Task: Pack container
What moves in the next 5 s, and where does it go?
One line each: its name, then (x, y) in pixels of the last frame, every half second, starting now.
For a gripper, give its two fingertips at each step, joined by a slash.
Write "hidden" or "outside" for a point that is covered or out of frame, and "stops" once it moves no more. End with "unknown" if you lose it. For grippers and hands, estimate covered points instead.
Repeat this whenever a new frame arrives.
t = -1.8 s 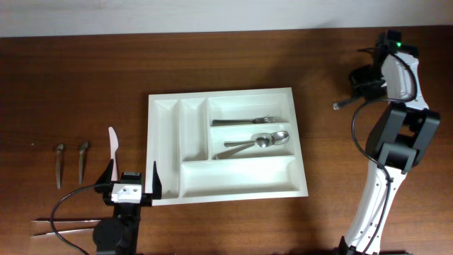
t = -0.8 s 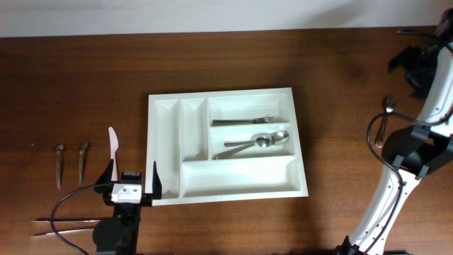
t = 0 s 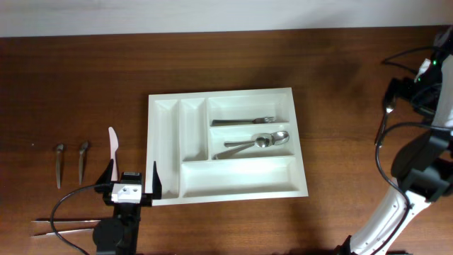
metal fork: (385, 121) (385, 121) (385, 121) (385, 121) (385, 121) (385, 121) (385, 121) (385, 121) (385, 121) (382, 121) (356, 76)
robot's right gripper: (385, 110)/(420, 125) (394, 106)/(429, 115) (380, 110)/(412, 119) (373, 116)/(403, 125) (372, 117)/(401, 126) (374, 115)/(404, 123) (373, 115)/(403, 123) (375, 115)/(400, 123) (385, 118)/(389, 119) (385, 120)/(385, 120) (365, 66)/(366, 66)

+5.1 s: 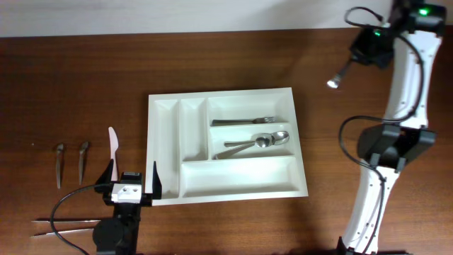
metal fork: (350, 64) (311, 77) (273, 89) (253, 105) (248, 111) stops
robot's right gripper: (351, 57)/(352, 57) (276, 63)/(276, 63) (262, 82)/(262, 82) (257, 95)/(258, 96) (253, 89)/(256, 100) (306, 48)/(320, 65) (353, 40)/(388, 53) (366, 114)/(405, 117) (394, 117)/(429, 118) (415, 115)/(447, 130) (416, 114)/(447, 131)

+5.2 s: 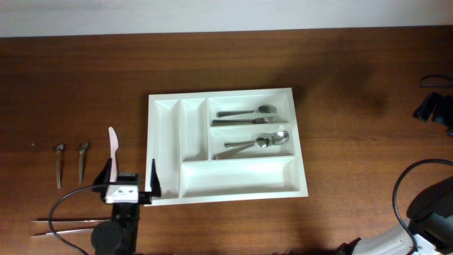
robot's left gripper: (111, 159)/(151, 159) (95, 151)/(138, 147) (84, 160)/(127, 147) (66, 224)/(85, 183) (56, 246)/(58, 205) (73, 224)/(84, 186) (62, 243)/(67, 204) (61, 250)/(65, 211) (62, 251)/(66, 213) (71, 241)/(76, 206) (75, 241)/(78, 206)

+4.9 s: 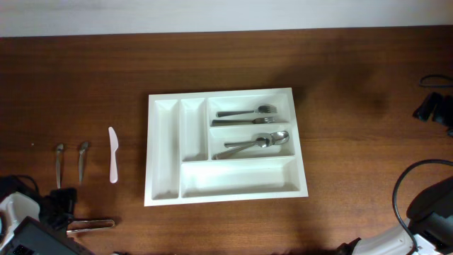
metal tongs: (74, 226) (74, 225) (74, 224) (75, 222) (61, 167) (149, 123) (199, 123) (224, 145) (235, 166) (240, 176) (245, 182)
robot's left gripper: (71, 239)/(75, 204) (79, 243)/(82, 209) (78, 233)/(80, 219) (79, 226)/(79, 225) (52, 178)/(53, 175) (152, 115)/(155, 115) (201, 128)/(204, 129) (223, 139)/(227, 145) (232, 166)/(233, 172) (232, 167)/(234, 177) (232, 164)/(235, 177)

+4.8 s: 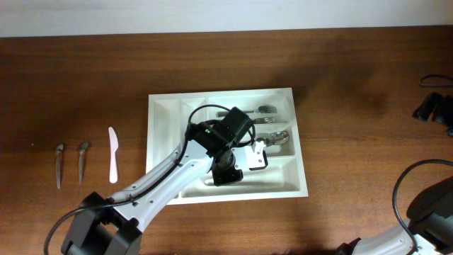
robot's left gripper: (232, 165)/(234, 177) (236, 147)/(242, 176) (237, 107)/(257, 138) (130, 93)/(170, 97) (97, 127)/(134, 122) (101, 141)/(135, 135) (99, 147)/(132, 140) (103, 163)/(135, 155) (99, 162)/(131, 155) (100, 162)/(132, 155) (105, 160)/(126, 156)

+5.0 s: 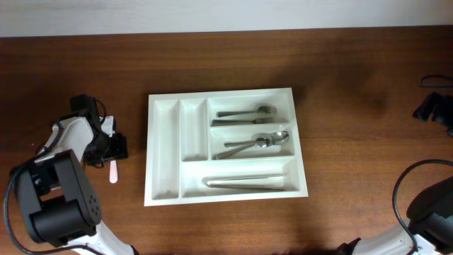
pale pink plastic knife: (113, 154) (114, 154) (113, 153) (131, 122) (161, 109) (180, 123) (195, 135) stops
robot's left gripper: (105, 160)/(126, 156) (111, 158)/(119, 156) (114, 159)/(117, 158) (111, 117)/(114, 117) (186, 111)/(189, 111) (192, 124)/(196, 123) (188, 123)/(199, 121) (123, 102)/(140, 101) (75, 134)/(105, 126) (79, 156)/(107, 147) (77, 153)/(109, 148)

